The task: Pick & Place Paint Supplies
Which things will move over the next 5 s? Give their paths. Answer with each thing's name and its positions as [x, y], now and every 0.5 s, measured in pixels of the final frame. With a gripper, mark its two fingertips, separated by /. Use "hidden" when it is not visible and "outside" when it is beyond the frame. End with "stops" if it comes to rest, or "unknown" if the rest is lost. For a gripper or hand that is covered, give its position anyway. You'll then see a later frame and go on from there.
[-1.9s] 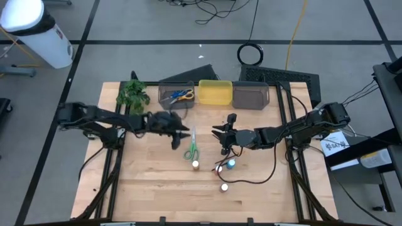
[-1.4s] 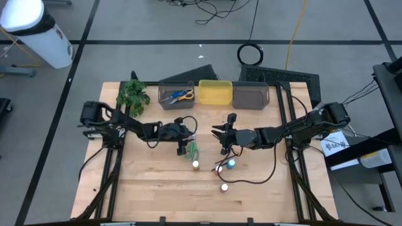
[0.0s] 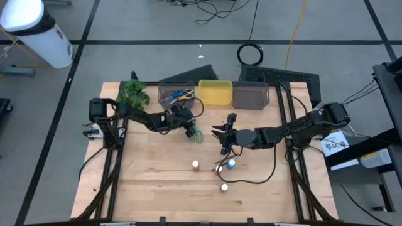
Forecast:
robot's left gripper: [193, 115]/[196, 120] [193, 117]/[195, 122] [188, 123]/[192, 125] [189, 123]/[193, 126] [189, 123]/[193, 126] [189, 123]/[193, 126] [189, 124]/[193, 126] [190, 124]/[193, 126] [190, 124]/[194, 127] [195, 118]/[198, 122] [189, 122]/[191, 127]
robot's right gripper: [211, 129]/[212, 126] [211, 129]/[212, 126] [211, 129]/[212, 126] [208, 134]/[209, 129] [201, 146]/[201, 138] [201, 141]/[202, 135] [201, 140]/[202, 137] [199, 142]/[199, 137] [200, 141]/[200, 141] [198, 142]/[198, 142] [196, 140]/[196, 140]

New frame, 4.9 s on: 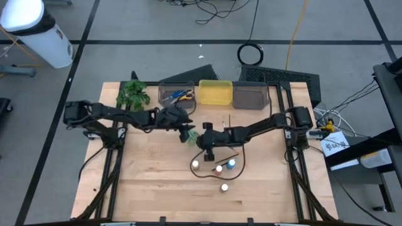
green-handled scissors: [190, 132] [191, 127] [193, 121] [194, 122] [197, 122] [198, 122] [197, 122] [197, 122] [197, 122] [199, 128] [198, 132]
robot's left gripper: [194, 122]/[196, 127] [180, 120]/[183, 124] [180, 119]/[184, 123] [181, 119]/[184, 123] [182, 120]/[186, 124] [183, 120]/[186, 124] [183, 121]/[187, 125] [184, 121]/[187, 125] [184, 121]/[188, 125] [191, 119]/[193, 123] [195, 127]/[196, 132]
robot's right gripper: [196, 142]/[196, 142] [196, 140]/[196, 140] [198, 133]/[199, 130] [201, 129]/[204, 124] [207, 125]/[210, 120] [211, 125]/[214, 121] [209, 126]/[212, 123] [207, 126]/[210, 123] [208, 124]/[209, 123] [208, 126]/[208, 125] [207, 129]/[207, 129]

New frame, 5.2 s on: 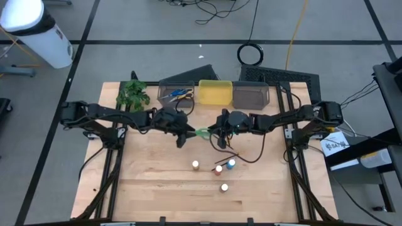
green-handled scissors: [198, 132] [200, 132] [202, 131] [202, 131] [202, 133] [201, 137] [200, 135] [199, 130] [197, 126] [177, 93] [178, 94]
robot's left gripper: [196, 130]/[197, 135] [194, 133]/[195, 138] [194, 133]/[195, 138] [195, 132]/[195, 138] [196, 129]/[197, 135] [197, 125]/[198, 131] [195, 134]/[195, 139] [194, 133]/[194, 138] [188, 125]/[188, 126] [170, 99]/[170, 99] [174, 100]/[174, 100]

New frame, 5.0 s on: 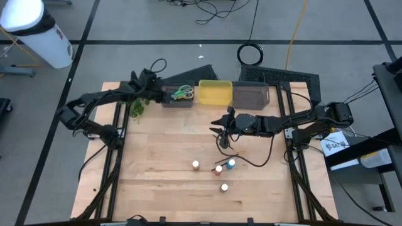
robot's left gripper: [174, 100]/[174, 100] [173, 98]/[176, 99] [169, 81]/[172, 82] [167, 104]/[171, 106] [158, 97]/[164, 100] [159, 101]/[164, 104] [162, 103]/[167, 106] [173, 106]/[176, 111] [175, 111]/[178, 117] stops
robot's right gripper: [209, 127]/[210, 122] [209, 127]/[210, 122] [209, 127]/[210, 122] [209, 127]/[211, 123] [209, 127]/[210, 123] [209, 127]/[210, 123] [209, 127]/[211, 123] [216, 129]/[218, 125] [221, 147]/[221, 143] [238, 166]/[237, 162] [244, 167]/[243, 163]

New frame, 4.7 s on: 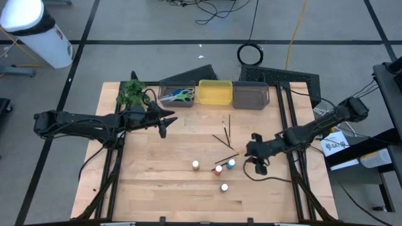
blue paint bottle with white cap: [231, 164] [231, 164] [231, 164] [231, 163] [230, 156] [225, 137] [219, 122] [217, 122] [216, 120] [214, 119] [217, 100]
robot's left gripper: [176, 112]/[178, 118] [178, 114]/[181, 119] [183, 113]/[185, 118] [183, 113]/[185, 119] [183, 113]/[186, 118] [204, 110]/[206, 119] [218, 112]/[220, 124] [220, 115]/[221, 126] [223, 118]/[224, 125] [221, 115]/[222, 121] [214, 86]/[216, 91]
robot's right gripper: [245, 162]/[245, 157] [244, 166]/[242, 160] [236, 169]/[234, 158] [230, 171]/[228, 161] [227, 163]/[227, 159] [220, 131]/[221, 127] [216, 125]/[216, 122] [214, 126]/[215, 122] [214, 126]/[215, 122] [215, 126]/[215, 121] [224, 125]/[225, 118]

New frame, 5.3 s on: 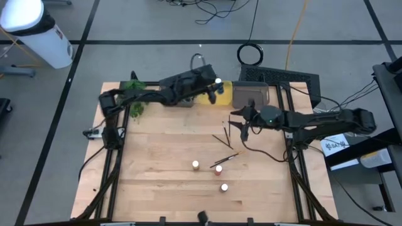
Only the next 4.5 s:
blue paint bottle with white cap: [219, 86] [229, 83] [219, 84] [210, 85] [203, 86] stops
robot's left gripper: [220, 79]/[222, 82] [231, 77]/[234, 80] [221, 77]/[223, 80] [206, 76]/[207, 80] [206, 80]/[206, 85] [205, 79]/[206, 84] [206, 78]/[207, 84] [201, 71]/[203, 76] [194, 89]/[195, 94] [191, 91]/[193, 95]
robot's right gripper: [228, 120]/[230, 112] [229, 120]/[231, 113] [230, 121]/[232, 114] [228, 122]/[230, 115] [222, 122]/[224, 115] [222, 122]/[224, 115] [222, 122]/[224, 115] [222, 122]/[224, 115] [221, 137]/[220, 130] [221, 171]/[220, 160]

